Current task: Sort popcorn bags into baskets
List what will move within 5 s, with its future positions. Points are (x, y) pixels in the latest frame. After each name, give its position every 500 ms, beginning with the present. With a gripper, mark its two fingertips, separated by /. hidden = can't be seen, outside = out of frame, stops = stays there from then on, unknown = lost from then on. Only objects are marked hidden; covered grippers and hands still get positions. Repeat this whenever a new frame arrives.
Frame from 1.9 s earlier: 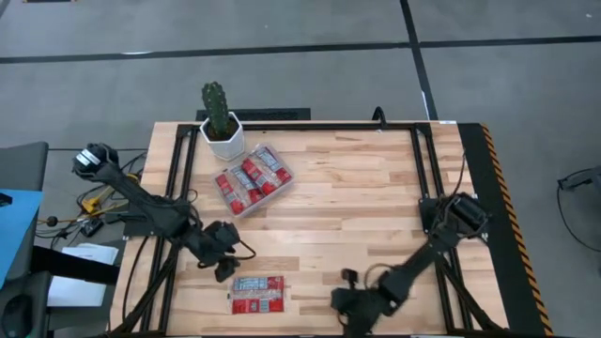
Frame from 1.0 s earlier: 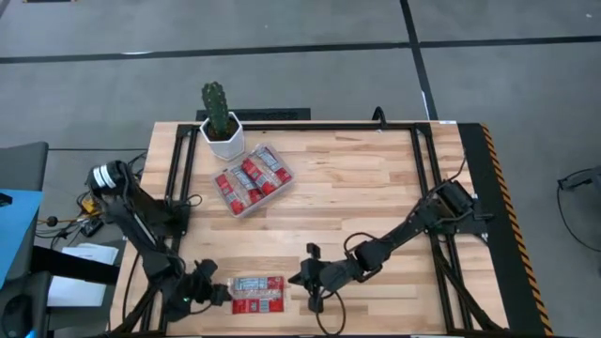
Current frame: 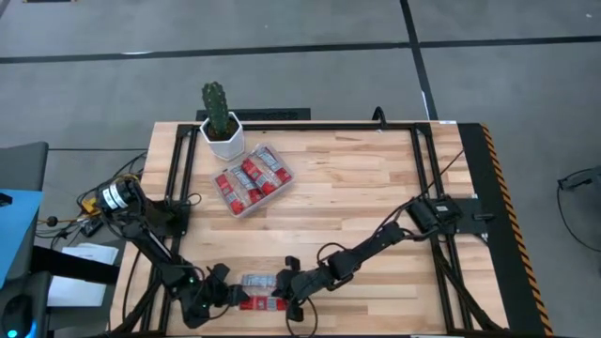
red popcorn bag: (263, 293) (267, 286) (272, 279) (268, 257) (264, 241) (265, 238) (264, 239) (263, 240) (262, 241) (272, 246) (280, 254)
robot's left gripper: (243, 290)/(250, 291) (248, 287)/(248, 287) (252, 285)/(252, 285) (252, 249)/(252, 249) (247, 210)/(247, 210) (245, 215)/(246, 216) (238, 235)/(245, 238) (244, 257)/(255, 256) (256, 250)/(265, 248) (259, 249)/(263, 248) (265, 254)/(265, 254)
robot's right gripper: (273, 298)/(273, 297) (273, 294)/(273, 293) (296, 275)/(296, 273) (308, 273)/(308, 272) (312, 275)/(312, 274) (305, 268)/(305, 268) (276, 256)/(276, 256) (278, 240)/(278, 240) (277, 253)/(277, 253) (271, 259)/(272, 259) (281, 256)/(281, 255)

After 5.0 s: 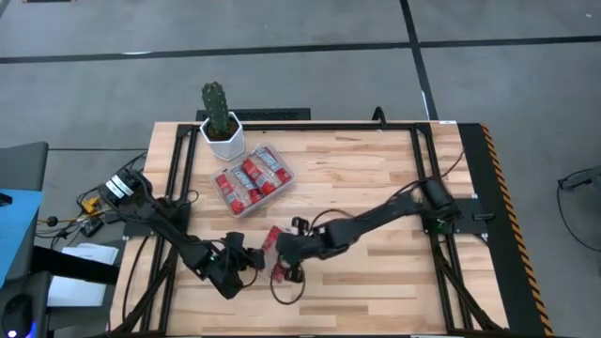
red popcorn bag: (280, 254) (273, 236) (256, 197) (241, 176) (239, 178) (238, 183) stops
robot's left gripper: (265, 254)/(265, 254) (266, 236)/(266, 236) (245, 186)/(245, 186) (233, 167)/(233, 167) (236, 171)/(236, 171) (240, 179)/(242, 178) (236, 185)/(242, 181) (234, 178)/(241, 177) (221, 153)/(220, 156) (199, 146)/(198, 151) (188, 155)/(187, 160)
robot's right gripper: (281, 256)/(281, 255) (316, 232)/(316, 231) (327, 236)/(327, 235) (328, 241)/(328, 240) (328, 241)/(329, 240) (329, 243)/(329, 241) (331, 247)/(331, 246) (329, 246)/(330, 245) (339, 200)/(339, 197) (393, 145)/(394, 142) (412, 145)/(413, 144)

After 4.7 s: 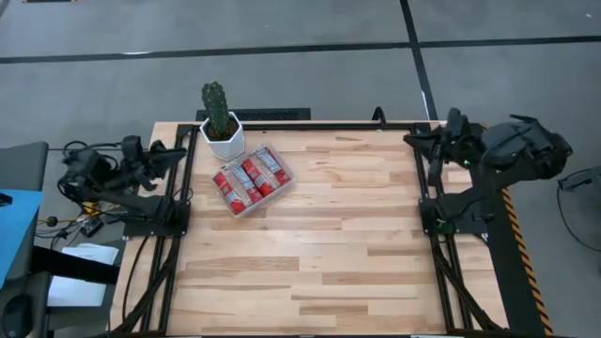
robot's left gripper: (187, 147)/(185, 151) (208, 171)/(208, 176) (234, 198)/(233, 203) (234, 202)/(233, 208) stops
robot's right gripper: (403, 139)/(404, 137) (413, 152)/(413, 151) (395, 171)/(395, 170) (383, 185)/(383, 184) (379, 192)/(380, 191) stops

